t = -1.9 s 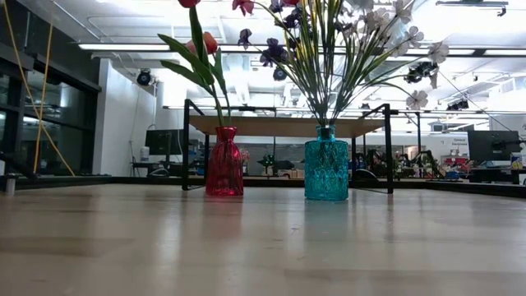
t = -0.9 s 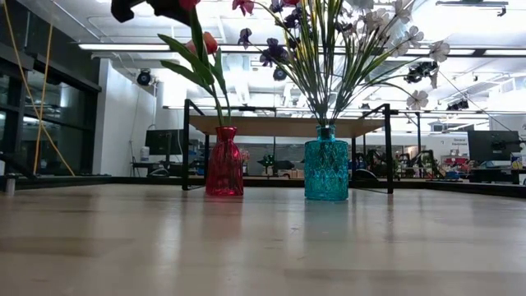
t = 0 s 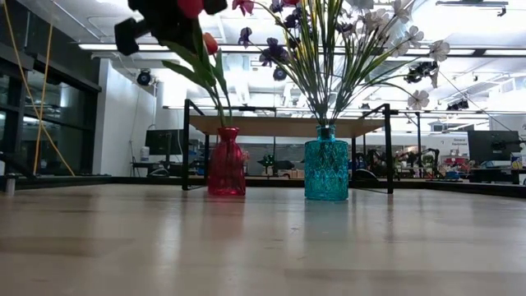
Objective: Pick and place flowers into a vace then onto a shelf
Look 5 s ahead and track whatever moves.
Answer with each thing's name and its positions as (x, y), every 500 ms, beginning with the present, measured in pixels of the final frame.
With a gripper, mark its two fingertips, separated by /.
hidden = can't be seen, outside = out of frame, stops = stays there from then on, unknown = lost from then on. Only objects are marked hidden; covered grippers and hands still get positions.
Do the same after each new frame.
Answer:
yellow tulip: (195, 44) (197, 43) (190, 23) (182, 3) (202, 7) (222, 12) (238, 19) (238, 25) (234, 33) (239, 48) (247, 67)
robot's left gripper: (197, 51)/(197, 51) (202, 49)/(202, 49) (183, 17)/(183, 17) (183, 20)/(183, 20) (197, 18)/(197, 18) (227, 12)/(227, 12) (237, 39)/(237, 39) (236, 50)/(236, 50) (236, 55)/(236, 55) (243, 68)/(243, 68) (241, 85)/(244, 84)

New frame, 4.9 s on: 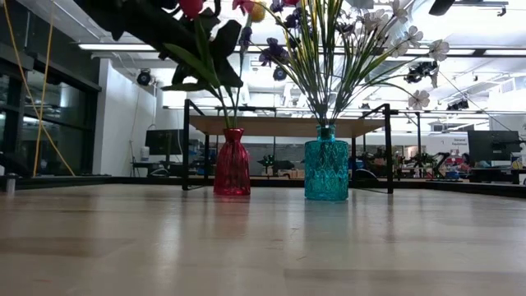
yellow tulip: (245, 61) (256, 93) stops
robot's left gripper: (242, 81)/(242, 81) (241, 92)/(249, 86) (241, 79)/(249, 71) (223, 10)/outside outside outside (149, 2)/outside (165, 19)/outside (165, 52)/(196, 22) (192, 83)/(227, 76) (190, 102)/(225, 91)

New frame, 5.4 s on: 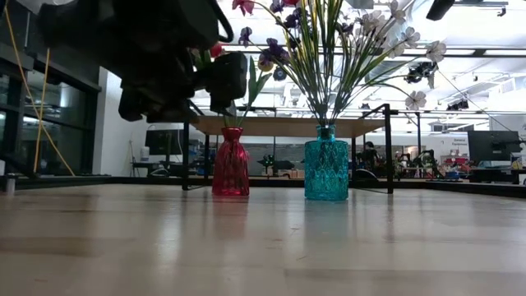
yellow tulip: (254, 95) (254, 95) (254, 95) (254, 95) (254, 95) (255, 96) (256, 96) (255, 95) (257, 82) (259, 65) (242, 17)
red glass vase with tulips: (231, 163) (231, 163) (231, 163) (231, 163) (231, 163) (231, 163) (232, 163) (230, 163) (229, 149) (228, 132) (216, 77)
robot's left gripper: (199, 120)/(235, 112) (205, 125)/(239, 119) (212, 132)/(246, 127) (217, 140)/(251, 136) (219, 145)/(252, 142) (223, 156)/(256, 153) (223, 154)/(255, 154) (221, 146)/(251, 144) (227, 143)/(243, 142) (230, 115)/(246, 113) (216, 64)/(231, 60)

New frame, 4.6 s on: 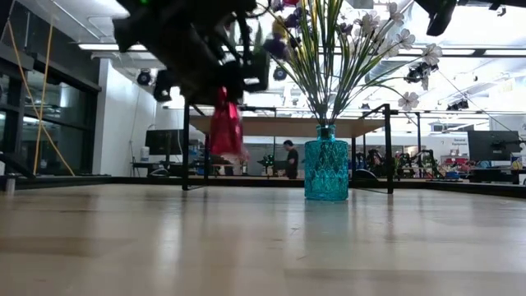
yellow tulip: (257, 58) (238, 7) (238, 14) (255, 48) (262, 55) stops
red glass vase with tulips: (226, 121) (213, 66) (218, 65) (239, 87) (242, 97) stops
robot's left gripper: (228, 104)/(243, 102) (212, 53)/(227, 49) (214, 51)/(227, 49) (235, 75)/(247, 73) (239, 87)/(252, 85) (235, 88)/(254, 86) (235, 88)/(254, 86) (233, 88)/(256, 85) (230, 84)/(256, 82) (219, 64)/(247, 66) (202, 11)/(233, 12)

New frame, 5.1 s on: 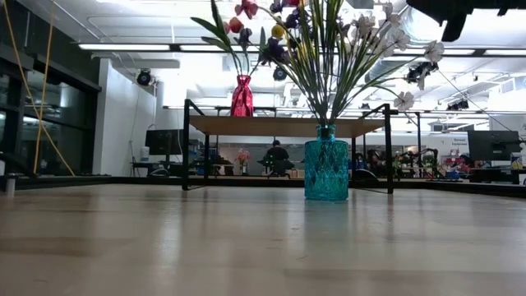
robot's right gripper: outside outside outside (469, 142)/(459, 157) (426, 116)/(423, 134) (411, 116)/(409, 135) (410, 97)/(406, 135) (409, 72)/(397, 108) (363, 104)/(358, 122) (338, 132)/(344, 142) (326, 129)/(334, 142)

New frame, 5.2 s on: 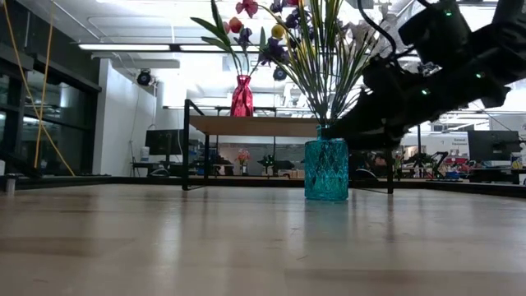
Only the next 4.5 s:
teal glass vase with flowers: (326, 164) (326, 164) (324, 164) (321, 164) (321, 164) (321, 164) (319, 161) (324, 137) (330, 108) (337, 78)
robot's right gripper: (324, 137)/(332, 147) (310, 130)/(321, 139) (309, 139)/(320, 148) (305, 138)/(316, 148) (303, 135)/(315, 146) (304, 137)/(314, 145) (305, 134)/(309, 138) (310, 101)/(314, 107) (333, 39)/(338, 43) (332, 42)/(337, 44)

